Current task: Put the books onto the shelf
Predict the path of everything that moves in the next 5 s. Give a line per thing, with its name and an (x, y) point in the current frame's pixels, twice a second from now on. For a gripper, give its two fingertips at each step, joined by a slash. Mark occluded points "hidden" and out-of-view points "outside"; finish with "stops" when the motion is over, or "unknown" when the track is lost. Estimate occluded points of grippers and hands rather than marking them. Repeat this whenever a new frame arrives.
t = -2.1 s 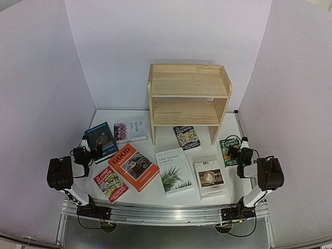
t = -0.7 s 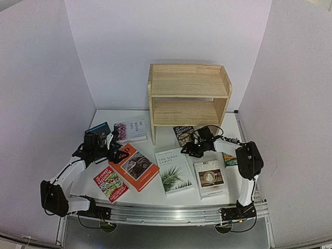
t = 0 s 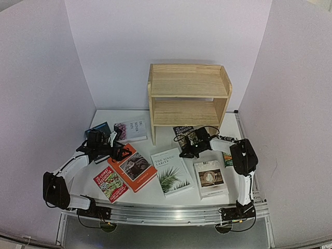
white book with palm leaf cover: (172, 172) (168, 173) (167, 173) (169, 171) (170, 166) (169, 163) (168, 159) (168, 159) (165, 155) (167, 145) (189, 109)
left gripper: (132, 153)/(126, 145) (139, 154)/(135, 149) (152, 161)/(151, 159) (152, 157)/(152, 156) (152, 153)/(152, 152) (150, 151)/(150, 150) (150, 149)/(150, 148) (150, 149)/(150, 148) (141, 134)/(141, 133) (133, 125)/(133, 123) (129, 133)/(129, 131)
right gripper: (179, 157)/(179, 155) (174, 157)/(174, 155) (170, 154)/(170, 152) (169, 152)/(169, 150) (169, 148)/(170, 146) (151, 174)/(154, 169) (155, 170)/(157, 163) (158, 166)/(162, 157) (158, 162)/(163, 155) (162, 151)/(169, 146) (186, 113)/(194, 110)

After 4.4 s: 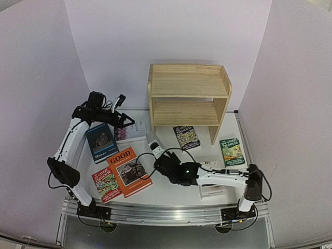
white book with palm leaf cover: (162, 152) (185, 117) (207, 81) (219, 62) (222, 61) stops
left gripper: (134, 123)/(134, 121) (130, 131)/(130, 129) (125, 139)/(125, 137) (123, 143)/(123, 142) (123, 144)/(123, 142) (123, 144)/(123, 143) (125, 146)/(125, 145) (126, 150)/(125, 148) (123, 156)/(123, 154) (121, 161)/(121, 160) (122, 163)/(123, 162)
right gripper: (157, 158)/(164, 153) (181, 120)/(189, 117) (205, 82)/(214, 81) (218, 64)/(227, 64) (218, 67)/(228, 67) (218, 71)/(228, 71) (219, 74)/(230, 74) (216, 82)/(227, 83) (207, 97)/(217, 103) (198, 113)/(207, 123) (180, 132)/(187, 140)

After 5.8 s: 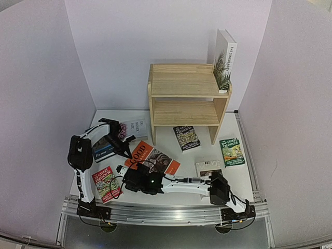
orange Good Morning book: (152, 163) (154, 163) (157, 163) (152, 159) (142, 162) (139, 161) (139, 158) (139, 155) (162, 117) (187, 76) (206, 56)
left gripper: (131, 158)/(132, 157) (133, 153)/(134, 152) (135, 147)/(135, 146) (118, 147)/(117, 135) (118, 153)/(120, 135) (121, 153)/(123, 136) (122, 151)/(123, 136) (123, 149)/(122, 135) (119, 141)/(118, 133) (115, 134)/(113, 130) (112, 131)/(111, 129)
right gripper: (136, 169)/(139, 162) (140, 169)/(142, 162) (144, 168)/(147, 161) (143, 157)/(147, 151) (135, 155)/(141, 149) (133, 155)/(140, 149) (135, 154)/(141, 148) (137, 153)/(143, 147) (160, 117)/(168, 113) (185, 80)/(194, 77) (204, 61)/(214, 60)

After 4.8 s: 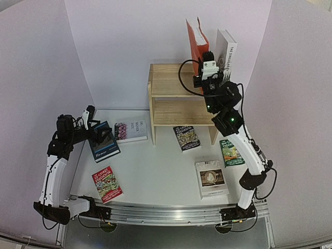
orange Good Morning book: (200, 54) (213, 59) stops
left gripper: (112, 130)/(111, 129) (112, 131)/(111, 130) (112, 132)/(111, 130) (113, 132)/(112, 131) (113, 133)/(112, 132) (114, 134)/(113, 132) (114, 134)/(113, 132) (114, 134)/(113, 133) (116, 135)/(116, 134) (114, 133)/(114, 131) (110, 128)/(111, 127)
right gripper: (199, 60)/(209, 58) (210, 63)/(220, 62) (212, 62)/(222, 63) (213, 62)/(223, 64) (215, 63)/(225, 65) (216, 65)/(227, 67) (215, 66)/(227, 69) (215, 70)/(226, 73) (216, 76)/(227, 80) (201, 96)/(211, 100) (182, 120)/(189, 125)

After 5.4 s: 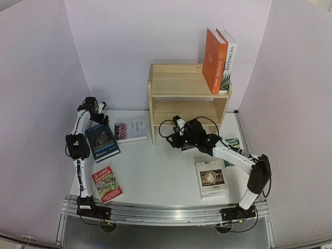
dark blue Humor book: (102, 142) (105, 145) (117, 153) (127, 158) (130, 158) (131, 157) (132, 156) (133, 155) (134, 153) (135, 152) (135, 149)
red Treehouse book: (107, 185) (107, 185) (114, 188) (118, 189) stops
left gripper: (106, 125)/(108, 123) (106, 130)/(107, 128) (105, 148)/(106, 146) (106, 156)/(107, 154) (107, 156)/(110, 153) (105, 158)/(112, 155) (109, 157)/(113, 154) (113, 155)/(114, 153) (115, 152)/(115, 150) (115, 149)/(116, 148) (112, 136)/(112, 135)
right gripper: (166, 139)/(172, 145) (158, 141)/(165, 149) (153, 146)/(161, 154) (146, 152)/(154, 160) (138, 159)/(146, 166) (139, 159)/(146, 165) (142, 156)/(148, 162) (147, 155)/(150, 161) (144, 160)/(148, 167) (132, 158)/(137, 165) (134, 157)/(140, 158)

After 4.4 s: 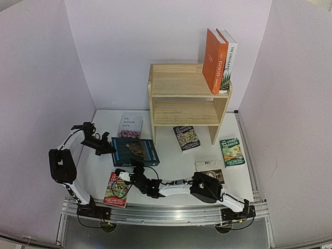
dark blue Humor book: (135, 153) (135, 150) (136, 147) (142, 130) (161, 80) (183, 62) (199, 60) (203, 59) stops
left gripper: (116, 152)/(116, 150) (113, 139)/(113, 137) (110, 126)/(109, 124) (107, 132)/(106, 130) (105, 136)/(105, 135) (105, 140)/(105, 138) (106, 143)/(106, 141) stops
right gripper: (132, 159)/(136, 166) (134, 157)/(140, 159) (135, 156)/(143, 152) (140, 140)/(150, 134) (158, 93)/(172, 89) (180, 72)/(192, 69) (195, 65)/(206, 64) (198, 61)/(209, 61) (198, 62)/(211, 62) stops

